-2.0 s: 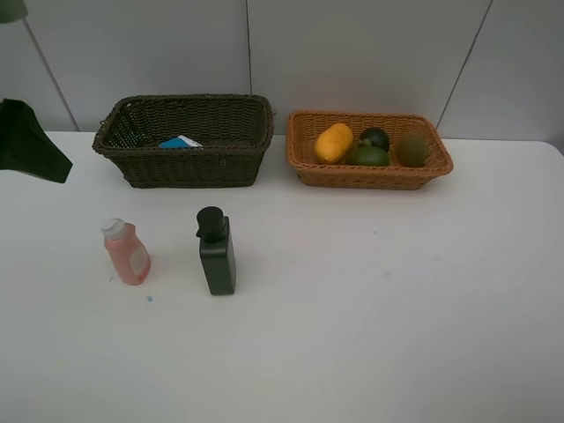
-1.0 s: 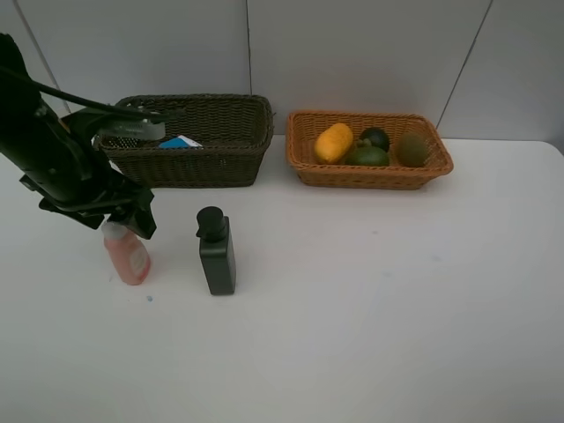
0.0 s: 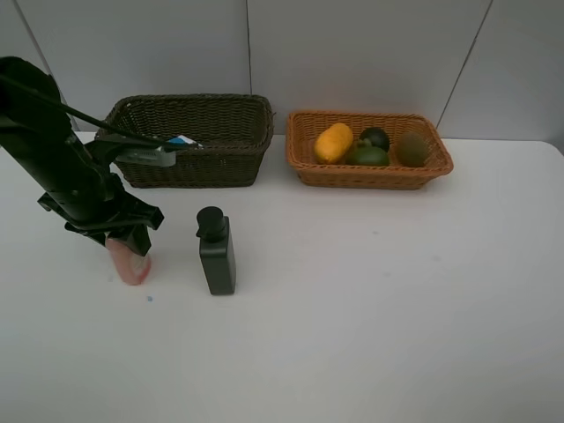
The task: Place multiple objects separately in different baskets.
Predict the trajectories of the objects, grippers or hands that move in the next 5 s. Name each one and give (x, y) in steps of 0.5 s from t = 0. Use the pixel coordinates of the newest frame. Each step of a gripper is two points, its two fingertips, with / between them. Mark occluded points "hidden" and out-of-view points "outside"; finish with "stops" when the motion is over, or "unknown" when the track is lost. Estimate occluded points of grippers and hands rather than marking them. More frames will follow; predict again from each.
pink bottle with white cap: (128, 253) (131, 255) (133, 233) (139, 164) (144, 95) (173, 118) (182, 125) (204, 121) (226, 130) (232, 133) (232, 133)
black robot gripper: (113, 249)/(144, 256) (115, 249)/(141, 255) (117, 225)/(144, 231) (126, 156)/(150, 163) (134, 86)/(157, 96) (169, 114)/(185, 122) (174, 122)/(190, 130) (168, 119)/(201, 132) (159, 105)/(198, 118) (163, 105)/(214, 110) (177, 138)/(238, 142)

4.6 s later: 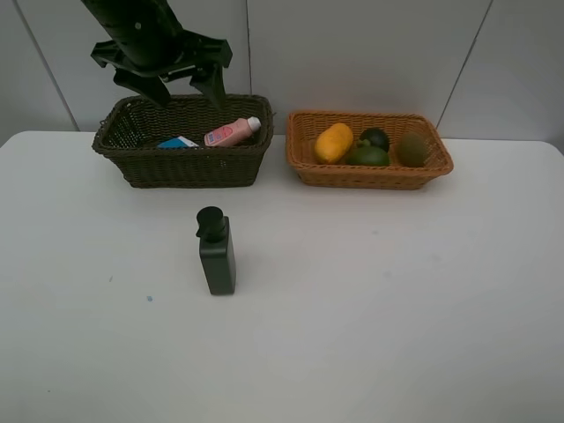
dark green pump bottle: (217, 252) (217, 252) (217, 252) (217, 252) (217, 252) (217, 253) (218, 254) (212, 241) (192, 165) (163, 88) (156, 89)
black robot gripper: (165, 107)/(220, 108) (180, 151)/(244, 155) (179, 199)/(244, 203) (189, 228)/(250, 234) (190, 245)/(250, 252) (198, 250)/(240, 257) (202, 249)/(235, 256) (195, 235)/(230, 243) (175, 157)/(210, 169) (148, 81)/(181, 94) (144, 86)/(172, 97)

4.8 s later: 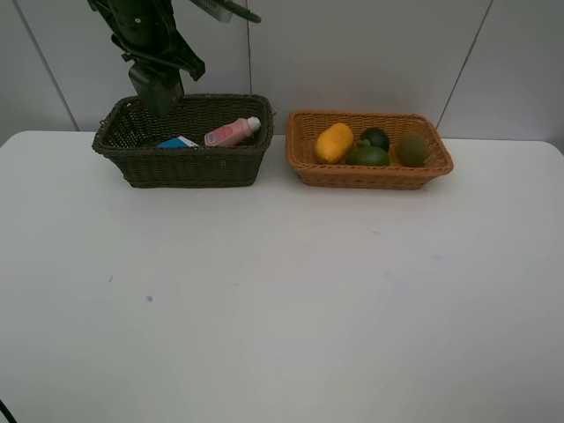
dark green pump bottle: (155, 81) (158, 101) (159, 113) (166, 115) stops
black robot gripper: (142, 78)/(171, 89) (147, 96)/(174, 109) (149, 107)/(175, 120) (147, 105)/(182, 122) (135, 86)/(178, 107) (111, 51)/(161, 76) (47, 9)/(113, 39) (7, 30)/(30, 61) outside outside outside

